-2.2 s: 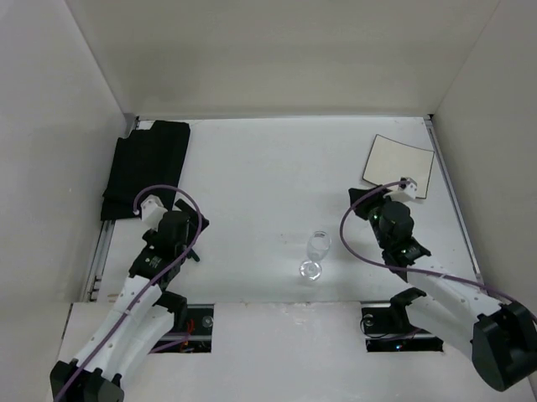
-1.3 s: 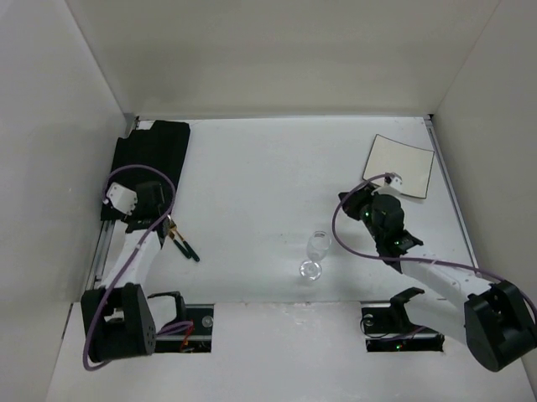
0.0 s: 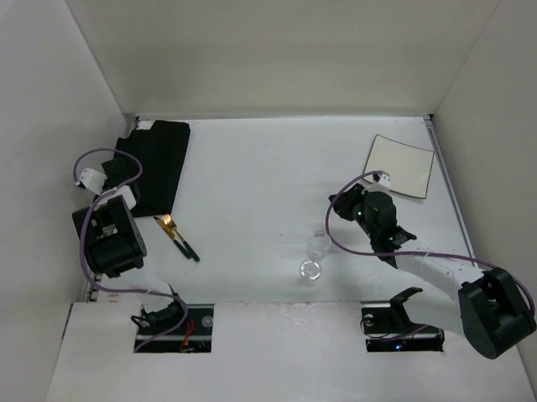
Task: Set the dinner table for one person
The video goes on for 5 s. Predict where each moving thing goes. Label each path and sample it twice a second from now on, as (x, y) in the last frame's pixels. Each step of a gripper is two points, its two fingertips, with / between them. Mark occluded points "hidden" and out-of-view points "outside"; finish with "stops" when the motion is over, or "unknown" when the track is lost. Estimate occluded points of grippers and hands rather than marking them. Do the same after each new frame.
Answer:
black cloth placemat: (147, 170) (149, 168) (187, 166) (228, 164) (228, 164) (228, 164) (232, 165) (262, 169) (271, 170) (277, 171) (277, 171)
gold fork with dark handle: (181, 237) (181, 237) (193, 244) (206, 252) stops
robot's left gripper: (121, 205)/(126, 193) (153, 169)/(155, 167) (251, 138)/(254, 137) (242, 141)/(263, 139) (167, 190)/(178, 176) (158, 203)/(163, 187) (164, 194)/(168, 179) (201, 168)/(209, 155) (210, 163)/(218, 150) (197, 169)/(202, 163) (191, 234)/(204, 228)
robot's right gripper: (330, 196)/(332, 197) (330, 196)/(332, 197) (334, 191)/(337, 192) (330, 191)/(344, 199) (309, 163)/(319, 172) (300, 163)/(306, 169) (307, 171)/(307, 171) (331, 190)/(331, 190) (338, 202)/(338, 202) (337, 194)/(341, 206) (351, 181)/(361, 196)

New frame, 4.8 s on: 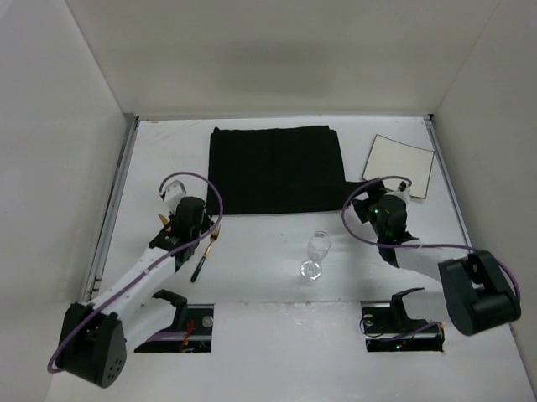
square white plate: (399, 166) (399, 166) (399, 166) (399, 166) (399, 166) (399, 164) (393, 178) (387, 184) (386, 184) (388, 188) (406, 164)
robot's left gripper: (200, 218)/(205, 215) (204, 226)/(212, 223) (239, 213)/(247, 210) (250, 218)/(260, 217) stops
robot's right gripper: (344, 183)/(352, 199) (369, 195)/(370, 195) (404, 196)/(411, 212) (414, 196)/(415, 209) (421, 190)/(421, 198) (424, 195)/(424, 195) (417, 208)/(417, 208) (409, 210)/(409, 222) (409, 206)/(409, 211) (411, 207)/(411, 207) (430, 192)/(430, 192)

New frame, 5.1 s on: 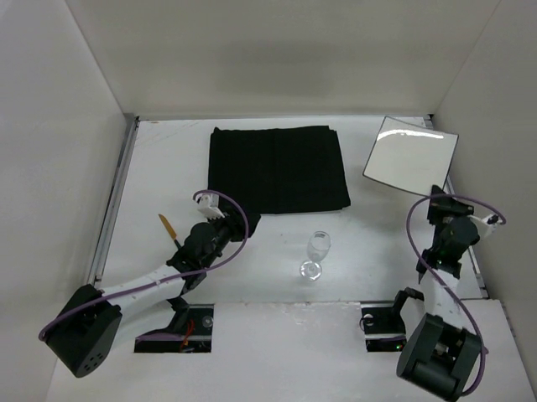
square white plate: (410, 157) (359, 145) (318, 150) (295, 157) (281, 159) (277, 158) (275, 161) stops
robot's left gripper: (249, 215)/(258, 214) (244, 214)/(253, 212) (242, 212)/(251, 210) (239, 212)/(249, 210) (239, 213)/(249, 211) (239, 213)/(249, 211) (239, 213)/(249, 211) (239, 213)/(249, 211) (239, 212)/(248, 210) (237, 213)/(242, 211) (232, 213)/(238, 211)
robot's right gripper: (435, 185)/(435, 185) (382, 170)/(382, 170) (349, 165)/(349, 165) (324, 169)/(324, 170) (310, 171)/(310, 171) (306, 174)/(306, 174) (304, 166)/(304, 172) (308, 174)/(308, 182) (320, 165)/(320, 175) (390, 163)/(390, 163) (330, 215)/(345, 213)

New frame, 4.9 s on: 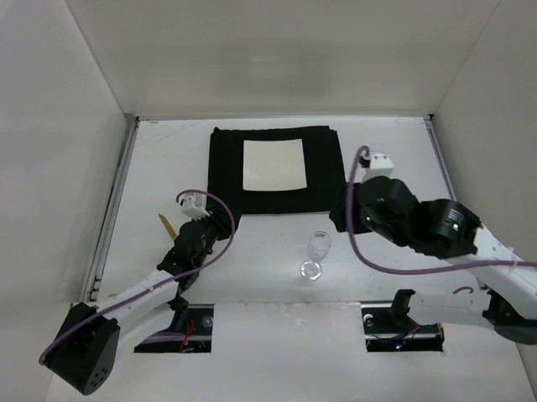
clear wine glass: (315, 254) (315, 254) (315, 254) (313, 254) (314, 240) (326, 170) (325, 123) stops
robot's right gripper: (332, 212)/(346, 211) (328, 231)/(341, 227) (325, 235)/(335, 231) (323, 233)/(325, 232) (330, 223)/(330, 223) (351, 141)/(351, 141) (341, 104)/(341, 104) (340, 110)/(340, 110) (338, 113)/(338, 113) (334, 111)/(340, 111) (331, 107)/(342, 108)

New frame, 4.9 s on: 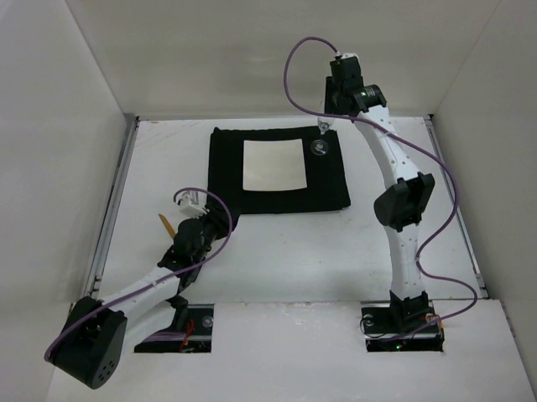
gold fork with dark handle: hidden hidden (206, 252) (206, 252) (206, 252) (206, 252) (206, 252) hidden hidden hidden (330, 158)
robot's left gripper: (231, 213)/(238, 210) (231, 213)/(237, 210) (236, 219)/(238, 218) (206, 240)/(214, 236) (190, 261)/(202, 255) (194, 265)/(207, 259) (195, 266)/(209, 260) (210, 265)/(221, 260) (216, 265)/(220, 263) (256, 218)/(261, 217) (322, 174)/(326, 174)
robot's right gripper: (331, 109)/(342, 109) (335, 92)/(348, 92) (331, 157)/(331, 157) (325, 223)/(327, 223) (330, 227)/(332, 227) (325, 228)/(327, 228) (326, 225)/(327, 224) (324, 225)/(326, 225) (323, 225)/(325, 225) (336, 222)/(341, 222) (346, 225)/(352, 228)

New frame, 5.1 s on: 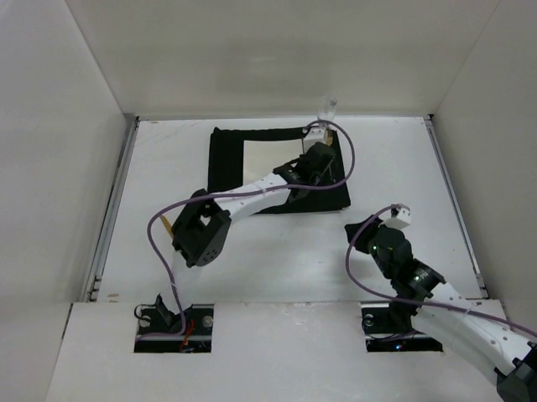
gold fork with dark handle: (330, 158) (331, 163) hidden hidden hidden hidden (321, 173) stops
gold knife with dark handle: (174, 237) (174, 237) (174, 237) (174, 237) (174, 237) (174, 237) (174, 237) (174, 237) hidden hidden (175, 201)
robot's left gripper: (326, 174)/(330, 174) (328, 182)/(332, 181) (322, 185)/(326, 184) (321, 185)/(325, 185) (318, 185)/(325, 184) (315, 184)/(331, 182) (276, 161)/(279, 160) (170, 235)/(179, 225) (175, 251)/(183, 243) (182, 252)/(185, 249) (185, 217)/(189, 215)
robot's right gripper: (346, 225)/(352, 228) (346, 228)/(352, 230) (345, 232)/(351, 235) (344, 230)/(351, 233) (344, 230)/(351, 232) (344, 229)/(351, 232) (344, 232)/(344, 232) (332, 237)/(333, 237) stops

